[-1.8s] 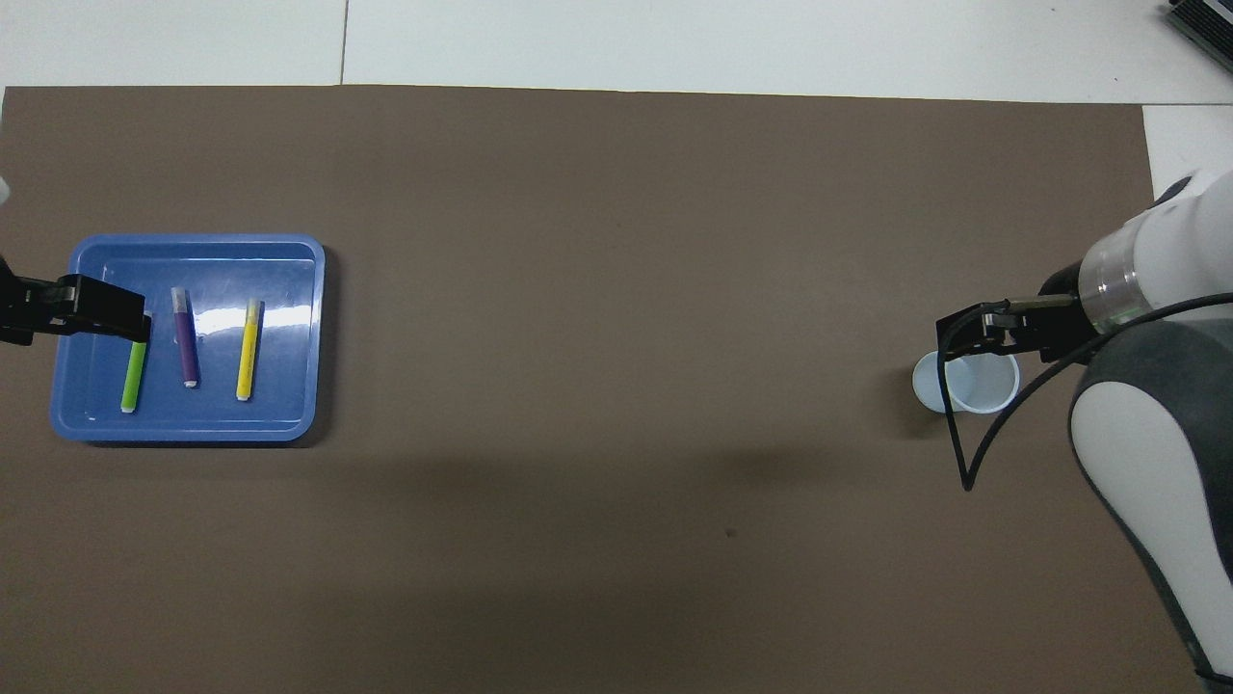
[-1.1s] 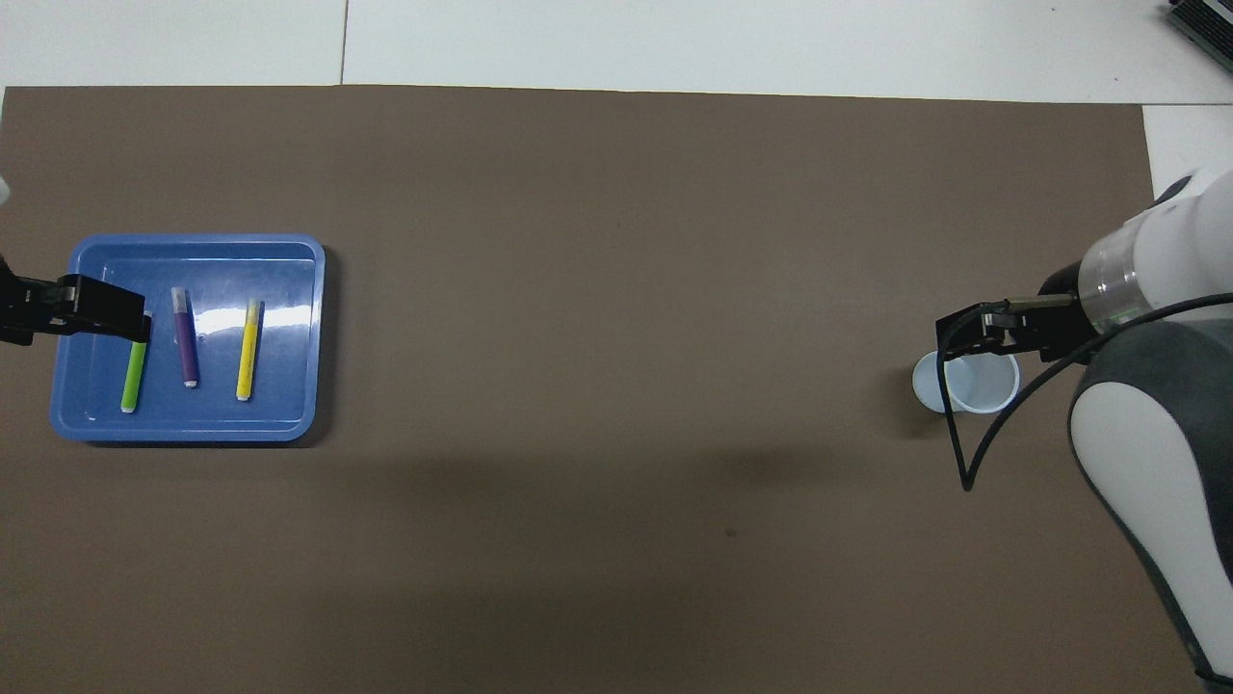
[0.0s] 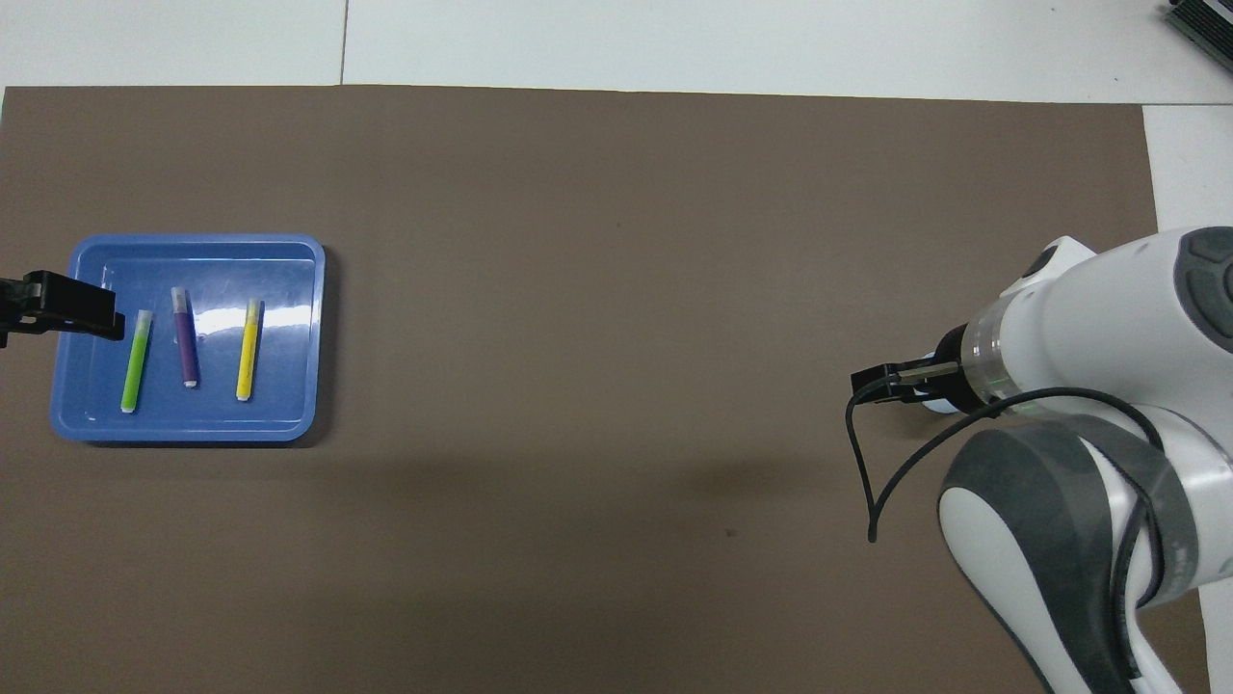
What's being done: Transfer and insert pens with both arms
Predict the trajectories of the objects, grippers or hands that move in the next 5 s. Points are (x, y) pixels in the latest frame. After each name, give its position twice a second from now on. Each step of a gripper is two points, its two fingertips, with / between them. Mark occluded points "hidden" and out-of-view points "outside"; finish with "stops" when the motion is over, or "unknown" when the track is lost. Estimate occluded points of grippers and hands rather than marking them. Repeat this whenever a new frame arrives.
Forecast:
robot's left gripper: (111, 326)/outside (116, 310)/(8, 319) (156, 320)/(56, 328) (180, 324)/(92, 333) (213, 308)/(133, 313) (246, 300)/(173, 305) (269, 318)/(202, 322) (275, 342)/(217, 346) (268, 346)/(232, 348) (261, 346)/(249, 347) (245, 341)/(232, 342)
robot's right gripper: (955, 383)/(868, 391) (945, 388)/(859, 402) (913, 408)/(834, 416) (908, 402)/(830, 409) (887, 406)/(811, 402) (845, 403)/(771, 391) (842, 405)/(768, 392) (842, 405)/(768, 392) (840, 404)/(765, 391) stops

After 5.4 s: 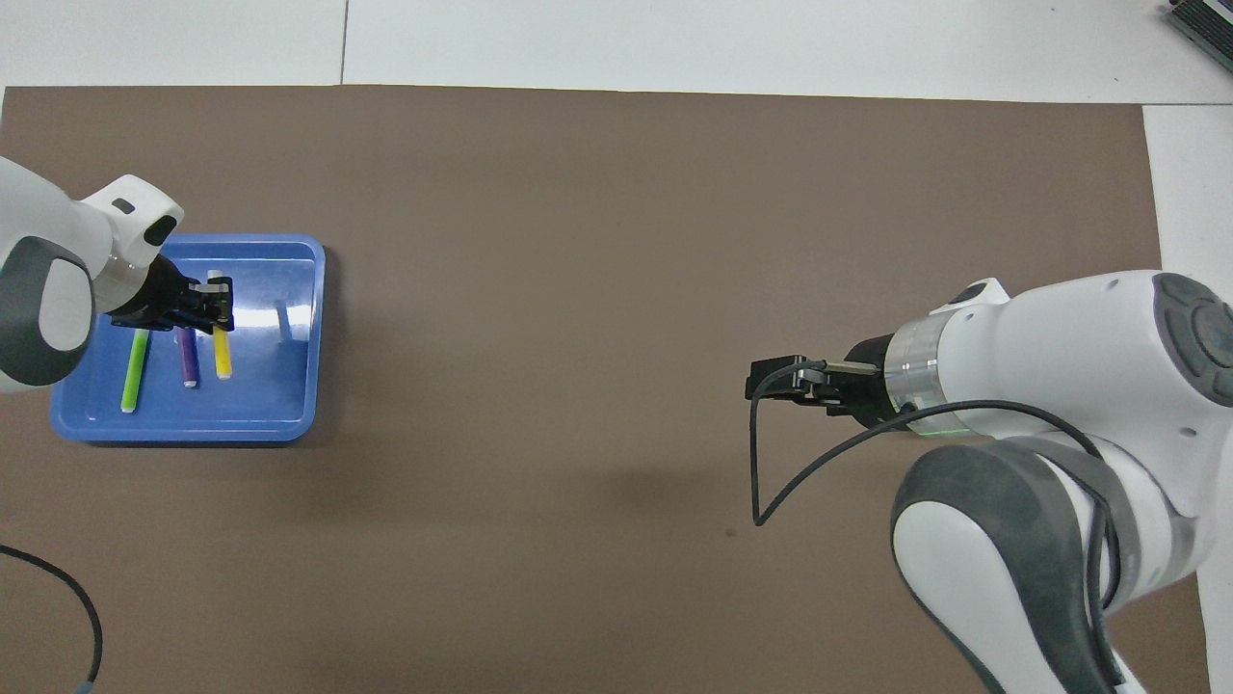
yellow pen: (220, 324) (239, 302) (302, 301) (360, 326) (392, 358) (409, 374) (416, 380) (414, 382) (413, 382) stops
robot's left gripper: (226, 315)/(213, 319) (239, 290)/(230, 300) (302, 285)/(297, 300) (357, 312)/(354, 328) (401, 354)/(398, 371) (415, 368)/(412, 384) stops
robot's right gripper: (825, 405)/(750, 390) (824, 406)/(750, 390) (800, 410)/(730, 388) (713, 377)/(655, 338) (613, 377)/(564, 318) (531, 406)/(479, 348) (475, 411)/(429, 358) (467, 390)/(438, 355) (459, 396)/(430, 363) (453, 391)/(436, 371) (450, 388)/(440, 376)

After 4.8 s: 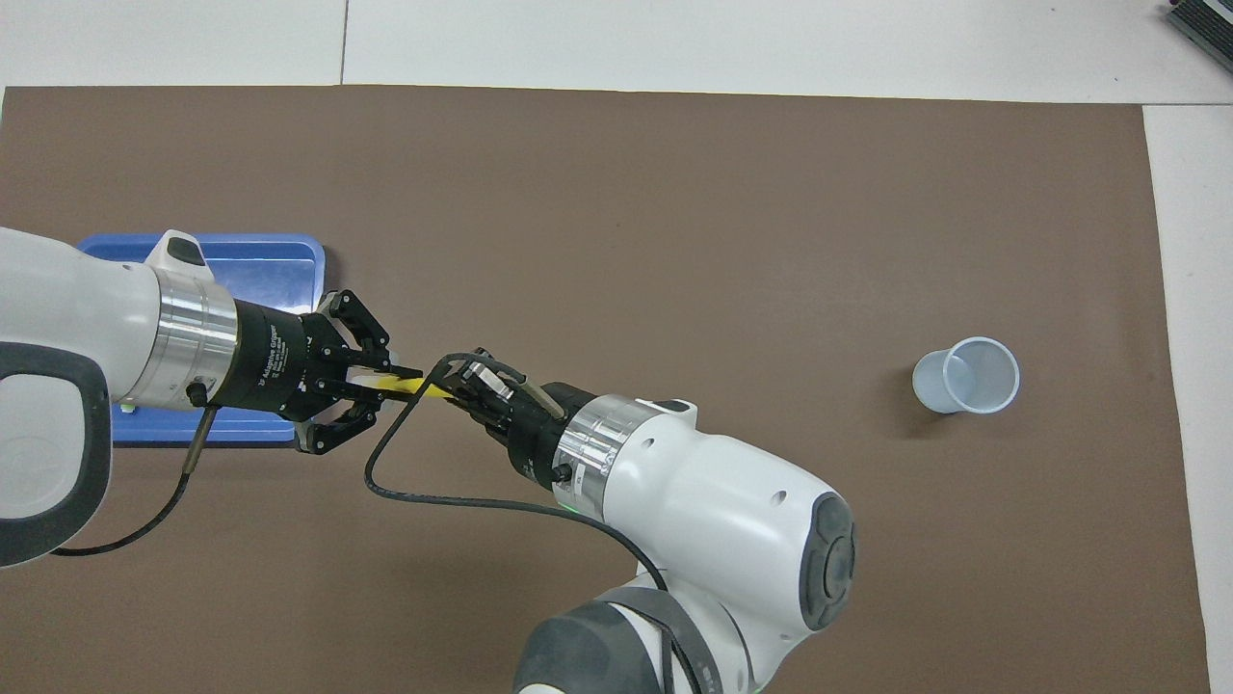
yellow pen: (405, 386) (405, 386) (439, 384) (545, 393) (735, 396) (929, 391) hidden hidden hidden (984, 389) (984, 388)
robot's left gripper: (412, 374)/(410, 392) (413, 372)/(410, 396) (411, 341)/(397, 430) (399, 379)/(360, 455) (280, 399)/(225, 438) (210, 395)/(149, 414) (203, 364)/(150, 376) (196, 346)/(145, 356) (210, 334)/(162, 343) (204, 334)/(156, 343) (207, 334)/(167, 341)
robot's right gripper: (450, 388)/(440, 376) (451, 387)/(441, 375) (476, 381)/(464, 371) (561, 381)/(547, 377) (736, 375)/(722, 379) (954, 354)/(942, 365) (996, 335)/(986, 347) (989, 350)/(979, 362) (992, 368)/(982, 379) (1003, 376)/(993, 386) (1014, 380)/(1003, 390)

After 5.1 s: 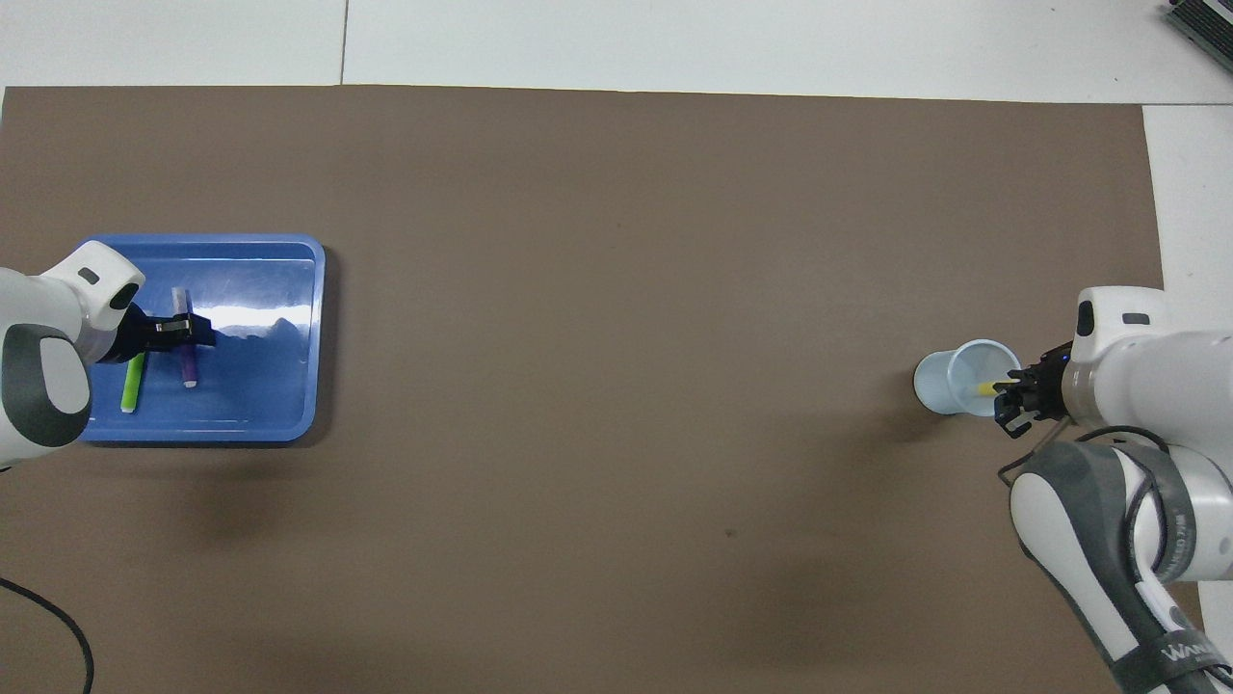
purple pen: (185, 337) (191, 335) (183, 333) (181, 323) (212, 309) (263, 297) (312, 304) (373, 332) (421, 372) (426, 384) (424, 384)
robot's left gripper: (206, 334)/(167, 340) (195, 332)/(183, 335) (189, 332)/(177, 334) (187, 319)/(174, 325) (224, 304)/(215, 316) (274, 289)/(270, 305) (344, 298)/(343, 316) (398, 323)/(399, 340) (426, 361)/(426, 380) stops
robot's right gripper: (1016, 381)/(1004, 392) (1047, 374)/(999, 418) (1052, 378)/(997, 427) (1061, 361)/(1005, 415) (1044, 331)/(987, 393) (937, 342)/(867, 386) (820, 366)/(749, 352) (693, 364)/(633, 314) (615, 334)/(568, 267) (520, 380)/(464, 314) (472, 401)/(426, 357)

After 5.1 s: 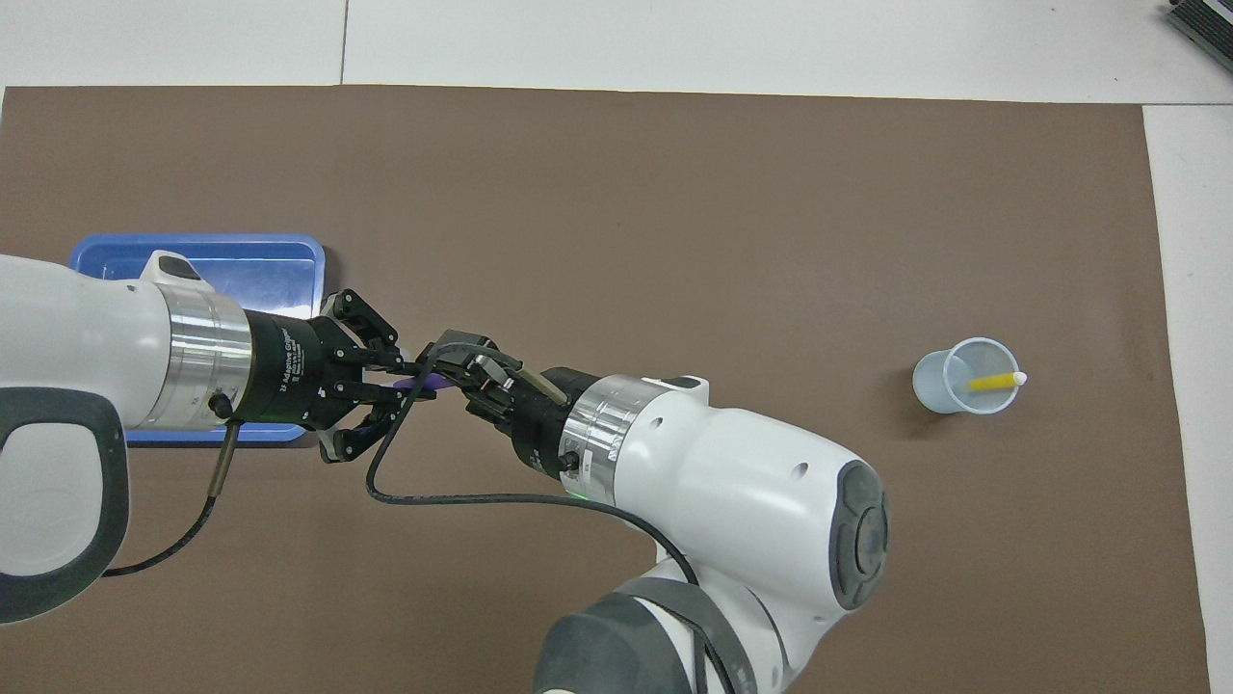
purple pen: (424, 384) (423, 384) (418, 386) (422, 386) (493, 399) (568, 401) (782, 403) hidden hidden hidden hidden
robot's left gripper: (425, 370)/(426, 389) (425, 370)/(426, 389) (424, 372)/(424, 390) (420, 358)/(421, 402) (395, 324)/(385, 424) (298, 342)/(261, 428) (207, 371)/(144, 428) (161, 374)/(89, 403) (148, 361)/(75, 374) (146, 344)/(74, 349) (158, 332)/(94, 334)
robot's right gripper: (472, 399)/(427, 356) (462, 389)/(436, 364) (458, 383)/(446, 371) (460, 381)/(448, 369) (525, 389)/(510, 382) (649, 397)/(633, 398) (838, 365)/(825, 374) (923, 341)/(913, 355) (979, 316)/(970, 330) (965, 347)/(956, 361) (993, 368)/(985, 381)

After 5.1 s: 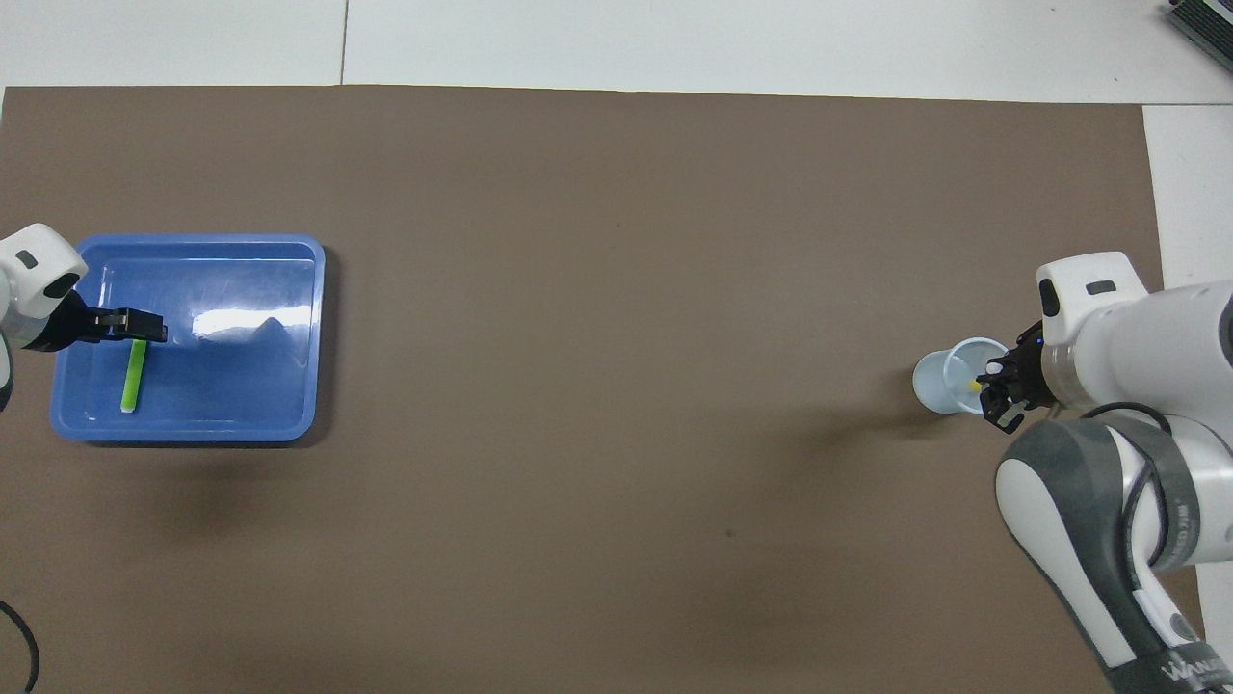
green pen: (137, 362) (137, 362) (136, 362) (135, 362) (134, 361) (125, 361) (130, 361) (156, 353) (217, 346) (293, 357) (347, 382)
robot's left gripper: (159, 331)/(96, 333) (165, 328)/(103, 330) (159, 333)/(102, 335) (143, 333)/(129, 334) (142, 334)/(130, 335) (130, 332)/(118, 333) (122, 342)/(109, 347) (147, 328)/(138, 341) (183, 327)/(179, 343) (277, 344)/(275, 361) (343, 386)/(343, 402)
robot's right gripper: (994, 369)/(985, 382) (985, 373)/(976, 385) (985, 374)/(975, 386) (974, 372)/(964, 383) (970, 374)/(961, 384) (979, 373)/(966, 387) (999, 366)/(956, 414) (1009, 350)/(967, 402) (974, 342)/(924, 397) (869, 359)/(804, 382) (769, 383)/(703, 362)

